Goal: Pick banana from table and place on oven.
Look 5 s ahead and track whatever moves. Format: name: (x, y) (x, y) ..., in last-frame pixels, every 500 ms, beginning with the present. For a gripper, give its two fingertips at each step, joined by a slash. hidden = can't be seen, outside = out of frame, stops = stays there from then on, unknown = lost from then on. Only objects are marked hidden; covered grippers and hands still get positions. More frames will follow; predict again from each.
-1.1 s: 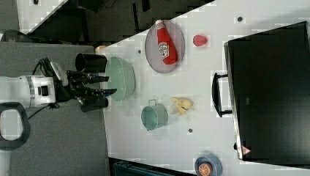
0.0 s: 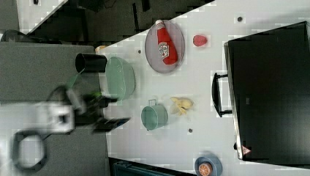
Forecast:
peeled toy banana: (182, 105) (182, 105) (182, 105) (182, 105) (180, 104) (164, 99) (172, 99) (200, 104) (228, 108) (253, 109) (264, 106)
black two-finger gripper: (118, 100)/(130, 119) (139, 97)/(151, 115) (160, 95)/(171, 111) (173, 97)/(181, 110) (176, 101)/(182, 110) (160, 96)/(165, 104) (168, 96)/(173, 104) (195, 100)/(200, 109) (221, 104)/(228, 115) (243, 103)/(252, 119) (231, 98)/(246, 118)

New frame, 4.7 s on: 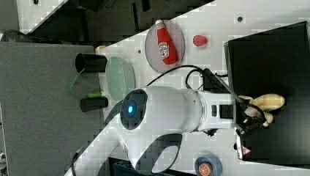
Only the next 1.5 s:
black two-finger gripper: (251, 102)/(262, 120) (215, 96)/(234, 117) (165, 91)/(183, 113) (105, 87)/(113, 108)

